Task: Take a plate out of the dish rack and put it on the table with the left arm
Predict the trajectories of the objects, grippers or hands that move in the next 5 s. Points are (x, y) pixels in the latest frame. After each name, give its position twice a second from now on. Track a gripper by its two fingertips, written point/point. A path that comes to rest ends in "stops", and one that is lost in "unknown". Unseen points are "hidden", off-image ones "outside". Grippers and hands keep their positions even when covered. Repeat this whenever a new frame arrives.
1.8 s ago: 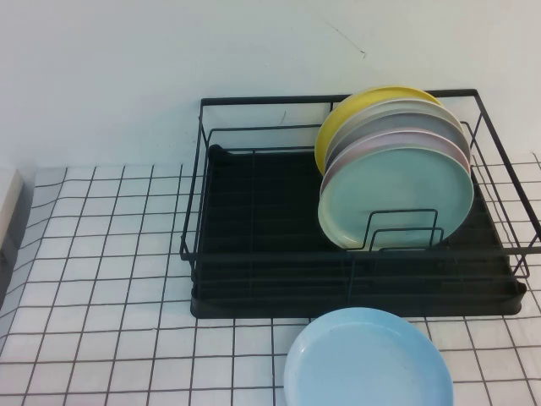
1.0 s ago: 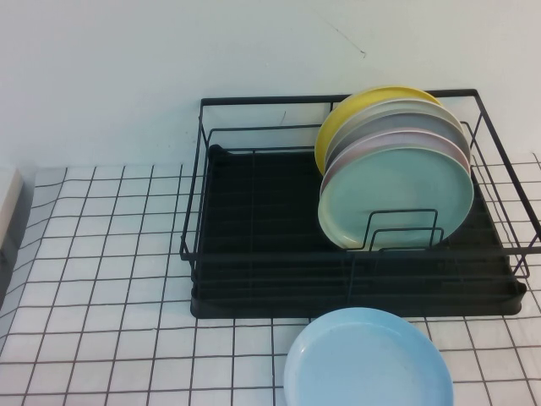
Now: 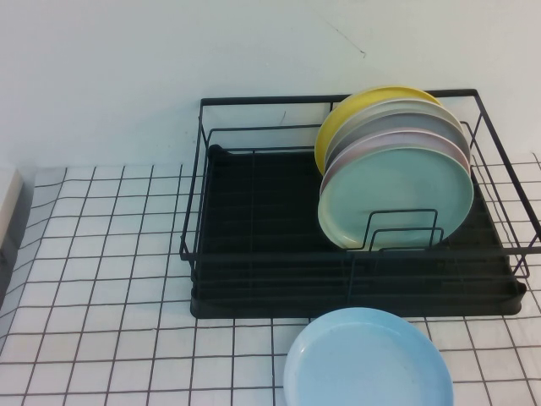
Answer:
mint green plate: (396, 200) (396, 200) (396, 200) (396, 200) (396, 200) (400, 198) (402, 199) (403, 200) (405, 201) (407, 202) (407, 142)
robot's left gripper: outside outside (2, 187)/(2, 188) (209, 78)/(210, 79) (339, 130)/(358, 165) (358, 153)/(371, 184) (360, 157)/(361, 158) (367, 159)/(371, 166) (362, 152)/(376, 174) (370, 160)/(372, 164) (353, 76)/(354, 77)

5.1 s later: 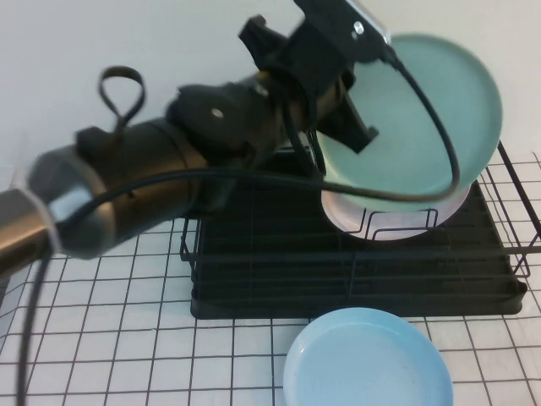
mint green plate: (408, 123) (197, 27) (242, 0) (358, 173) (355, 359) (350, 392) (362, 381) (370, 376) (371, 379) stops
robot's left gripper: (350, 56)/(351, 56) outside outside (253, 106)/(254, 106) (280, 301)/(281, 302) (290, 344)/(291, 344) (299, 332)/(299, 332) (309, 316)/(310, 316) (309, 314)/(334, 330) (323, 276)/(325, 278) (285, 143)/(285, 144)

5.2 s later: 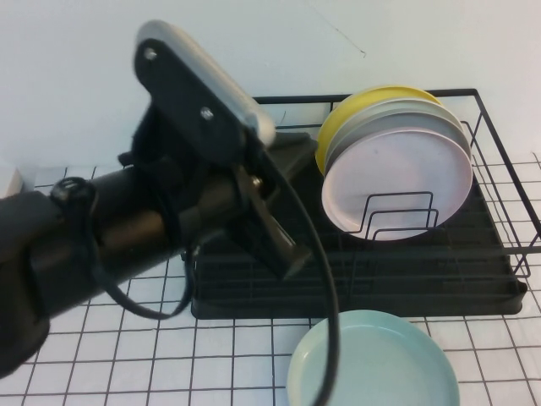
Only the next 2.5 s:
robot's left gripper: (321, 150)/(321, 151) (184, 120)/(184, 121) outside outside outside outside

